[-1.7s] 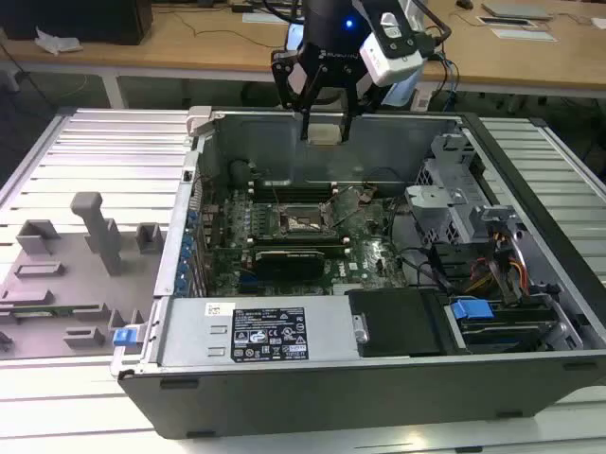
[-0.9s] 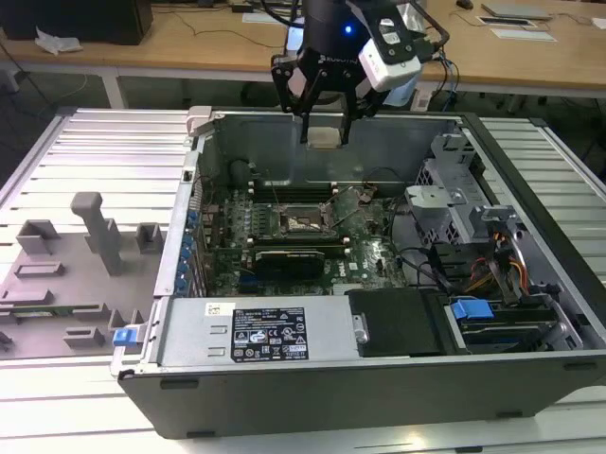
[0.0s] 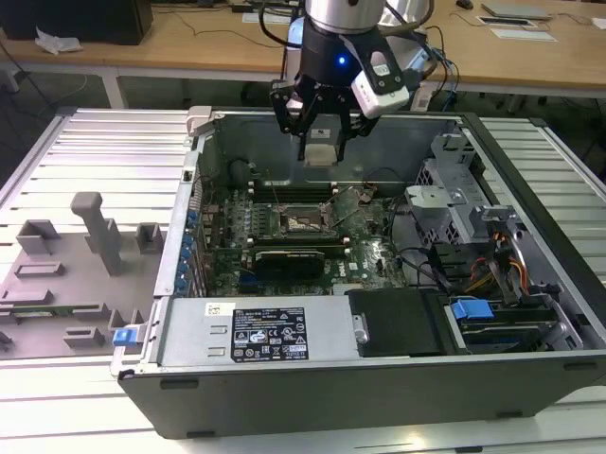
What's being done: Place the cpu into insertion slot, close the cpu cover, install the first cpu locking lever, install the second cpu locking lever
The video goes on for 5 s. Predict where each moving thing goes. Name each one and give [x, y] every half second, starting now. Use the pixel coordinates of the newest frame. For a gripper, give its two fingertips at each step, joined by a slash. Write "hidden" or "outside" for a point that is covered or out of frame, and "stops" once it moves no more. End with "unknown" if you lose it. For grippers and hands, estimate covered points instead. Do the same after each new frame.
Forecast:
square silver CPU: [320, 155] [318, 164] [318, 169] [318, 171] [319, 173] [319, 175] [320, 176] [320, 178] [321, 179] stops
gripper: [335, 159]/[303, 158] [333, 165]/[302, 164] [333, 172]/[302, 170] [334, 176]/[303, 171] [335, 178]/[305, 171] [336, 181]/[307, 171] [336, 183]/[309, 171] [336, 186]/[311, 172] [336, 189]/[313, 173] [335, 192]/[316, 174] [335, 194]/[318, 175]

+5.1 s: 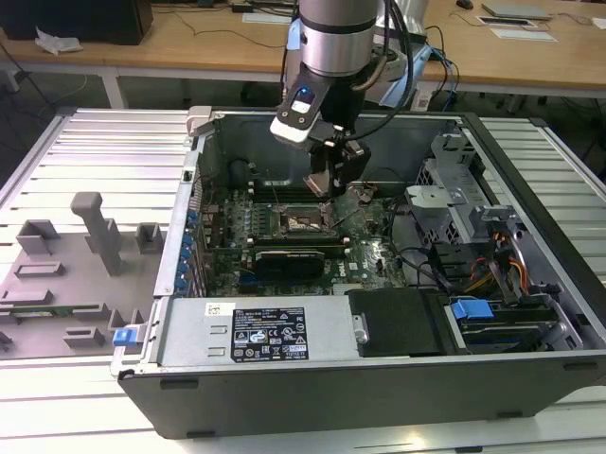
square silver CPU: [322, 184] [323, 185] [323, 186] [324, 188] [325, 190] [324, 193] [322, 196] [319, 198] [316, 200] [312, 202] [307, 203]
gripper: [335, 194]/[319, 175] [334, 196]/[321, 176] [333, 198]/[323, 178] [331, 200]/[325, 179] [330, 202]/[328, 181] [327, 206]/[329, 185] [326, 208]/[326, 187] [323, 212]/[322, 191] [323, 215]/[320, 195] [316, 213]/[313, 193] [310, 216]/[307, 196]

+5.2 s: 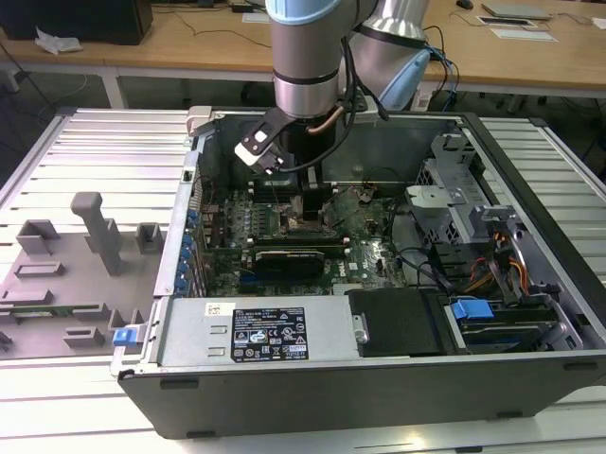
square silver CPU: [306, 205] [307, 209] [306, 211] [306, 213] [305, 215] stops
gripper: [310, 217]/[307, 197] [309, 222]/[306, 202] [308, 225]/[305, 205] [308, 226]/[305, 206] [307, 227]/[305, 207] [305, 229]/[303, 209] [305, 229]/[303, 210] [305, 229]/[303, 210] [305, 231]/[303, 208] stops

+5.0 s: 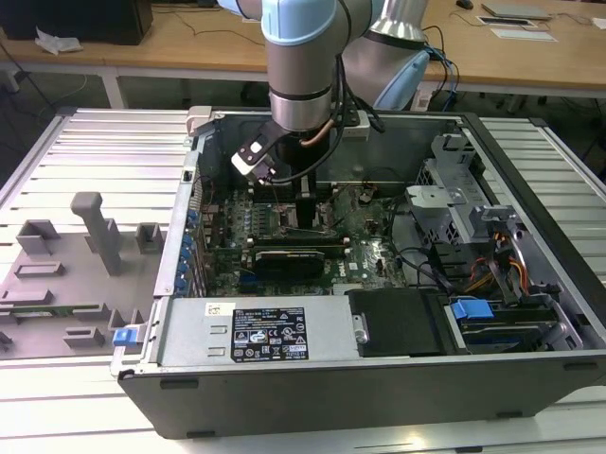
gripper: [305, 226]/[303, 204] [305, 224]/[304, 207] [304, 216]/[304, 216] [304, 216]/[304, 216] [305, 213]/[305, 212] [305, 206]/[305, 206] [306, 200]/[306, 200] [307, 193]/[307, 192] [307, 191]/[307, 190] [302, 191]/[302, 190] [308, 191]/[308, 190]

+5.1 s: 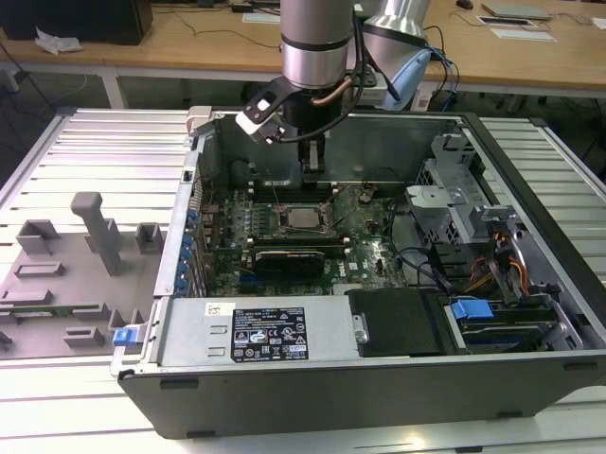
gripper: [308, 191]/[308, 190] [310, 191]/[310, 190] [310, 191]/[310, 190] [310, 191]/[310, 190] [316, 191]/[316, 190] [329, 191]/[329, 190] [336, 188]/[336, 188] [354, 189]/[354, 188] [367, 189]/[367, 189] [369, 193]/[369, 193] [368, 198]/[368, 198]

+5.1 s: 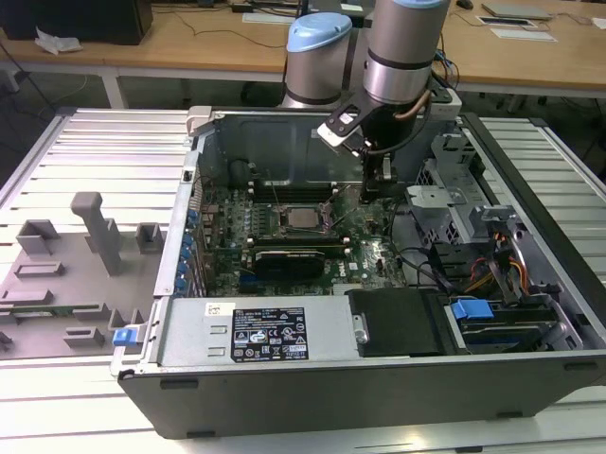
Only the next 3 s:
metal CPU socket cover: [344, 205] [342, 205] [340, 204] [338, 203] [335, 203] stops
gripper: [368, 198]/[368, 198] [366, 198]/[366, 198] [357, 198]/[357, 198] [355, 198]/[355, 198] [351, 197]/[351, 197] [347, 197]/[347, 196] [343, 196]/[343, 196]

